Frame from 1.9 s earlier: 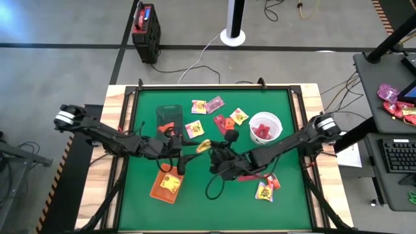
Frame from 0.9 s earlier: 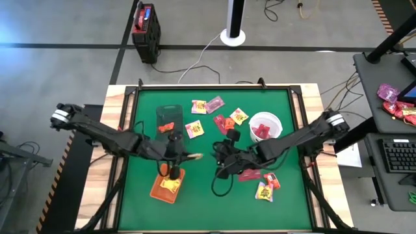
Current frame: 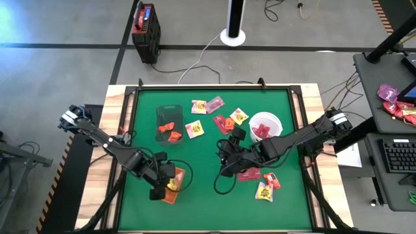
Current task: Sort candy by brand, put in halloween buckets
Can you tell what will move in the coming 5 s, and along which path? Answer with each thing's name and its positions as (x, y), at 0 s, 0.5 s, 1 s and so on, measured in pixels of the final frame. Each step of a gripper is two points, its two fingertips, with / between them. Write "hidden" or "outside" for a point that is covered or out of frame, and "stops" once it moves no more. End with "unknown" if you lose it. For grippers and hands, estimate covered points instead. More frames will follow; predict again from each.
dark red candy packet: (249, 174) (249, 174) (249, 174) (248, 174) (243, 172) (238, 165) (249, 143) (259, 122) hidden hidden (261, 130)
robot's left gripper: (169, 178)/(169, 183) (166, 174)/(166, 181) (172, 152)/(173, 159) (174, 150)/(175, 157) (176, 149)/(176, 156) (176, 148)/(177, 155) (178, 149)/(179, 156) (178, 149)/(179, 156) (177, 145)/(178, 152) (174, 144)/(174, 152) (172, 143)/(172, 150)
robot's right gripper: (216, 152)/(219, 143) (229, 167)/(230, 158) (248, 175)/(248, 166) (250, 176)/(250, 168) (247, 174)/(247, 174) (236, 170)/(236, 170) (252, 129)/(252, 129) (262, 126)/(263, 125) (245, 123)/(249, 119) (227, 128)/(229, 122) (229, 126)/(230, 121)

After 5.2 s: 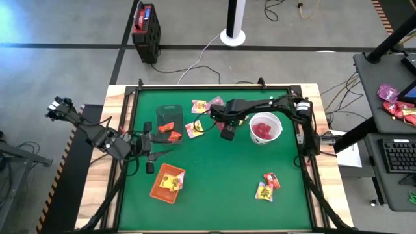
orange wrapped candy: hidden hidden (211, 147) (204, 167) (196, 158) (180, 135) (173, 119) (174, 115) stops
robot's left gripper: (172, 143)/(173, 150) (174, 145)/(174, 151) (183, 150)/(183, 157) (199, 160)/(198, 171) (203, 164)/(203, 167) (180, 134)/(180, 135) (166, 117)/(168, 120) (165, 118)/(170, 124) (180, 155)/(180, 165) (179, 149)/(180, 158) (179, 147)/(181, 156)
robot's right gripper: (229, 127)/(231, 122) (229, 124)/(229, 123) (208, 155)/(208, 155) (205, 167)/(205, 167) (203, 164)/(202, 163) (211, 140)/(213, 134) (213, 136)/(215, 130) (220, 138)/(223, 132) (218, 130)/(222, 126) stops

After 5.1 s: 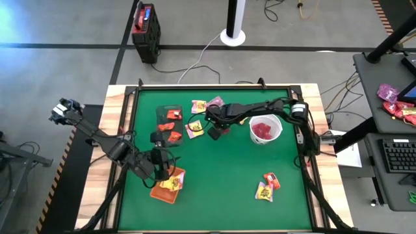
dark red candy packet: (222, 124) (218, 123) (223, 138) (228, 148) (228, 148) (228, 148) (226, 148) (257, 136) (262, 131) stops
robot's right gripper: (219, 127)/(220, 125) (218, 126)/(218, 126) (230, 130)/(230, 130) (240, 131)/(240, 131) (225, 150)/(226, 143) (226, 154)/(228, 146) (226, 150)/(226, 150) (252, 122)/(253, 122) (262, 125)/(266, 121) (257, 177)/(259, 170) (268, 191)/(269, 185)

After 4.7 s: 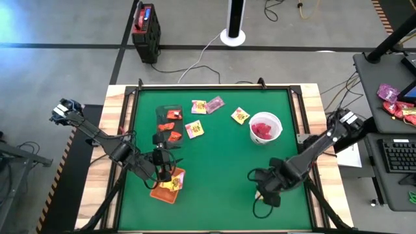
yellow candy packet: (265, 192) hidden (247, 183) (222, 161) (209, 149) (196, 157) (183, 168) (171, 177) (167, 177) stops
robot's left gripper: (181, 148)/(183, 158) (182, 149)/(183, 158) (183, 150)/(185, 159) (200, 157)/(201, 167) (204, 153)/(205, 163) (205, 150)/(206, 154) (196, 153)/(196, 153) (165, 175)/(165, 175) (165, 172)/(165, 177) (174, 159)/(174, 164) (174, 159)/(174, 164)
robot's right gripper: (267, 189)/(268, 182) (267, 191)/(268, 186) (258, 184)/(258, 184) (225, 157)/(225, 157) (214, 147)/(214, 147) (212, 150)/(212, 150) (211, 153)/(212, 150) (214, 153)/(216, 147) (226, 160)/(229, 153) (271, 179)/(275, 173) (275, 180)/(279, 175)

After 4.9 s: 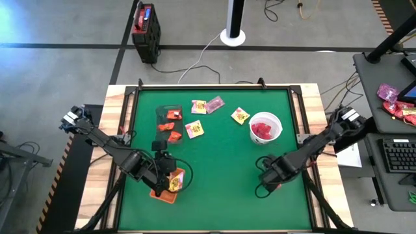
orange wrapped candy: (272, 181) (272, 181) (270, 179) (268, 177) (266, 176) (245, 167) (219, 154) (206, 152) (195, 143) (175, 129) (174, 128)
robot's left gripper: (174, 159)/(174, 164) (175, 158)/(175, 163) (176, 157)/(177, 162) (177, 157)/(177, 162) (177, 157)/(177, 163) (190, 165)/(189, 170) (205, 155)/(206, 162) (207, 149)/(208, 155) (203, 146)/(203, 146) (172, 119)/(172, 119) (168, 116)/(171, 120)
robot's right gripper: (276, 179)/(281, 174) (275, 178)/(276, 176) (269, 175)/(269, 175) (275, 179)/(279, 175) (270, 182)/(272, 179) (250, 171)/(250, 171) (218, 152)/(218, 152) (205, 153)/(206, 153) (209, 145)/(211, 141) (208, 126)/(212, 120) (201, 121)/(206, 115)

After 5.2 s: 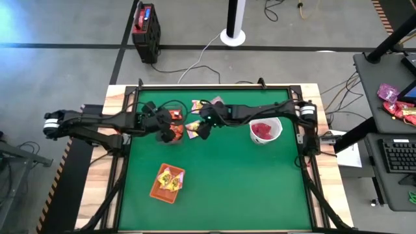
yellow candy packet: (194, 129) (194, 129) (194, 129) (196, 134) (186, 151) (173, 167) (173, 176) stops
robot's left gripper: (168, 116)/(171, 120) (167, 116)/(170, 120) (170, 120)/(172, 125) (172, 121)/(174, 126) (174, 135)/(175, 140) (173, 131)/(174, 137) stops
robot's right gripper: (199, 123)/(204, 117) (197, 130)/(201, 125) (199, 130)/(201, 127) (204, 129)/(205, 129) (189, 157)/(189, 157) (179, 166)/(179, 165) (180, 174)/(180, 170) (189, 164)/(190, 154) (210, 112)/(215, 106) (207, 108)/(212, 103) (209, 112)/(212, 105)

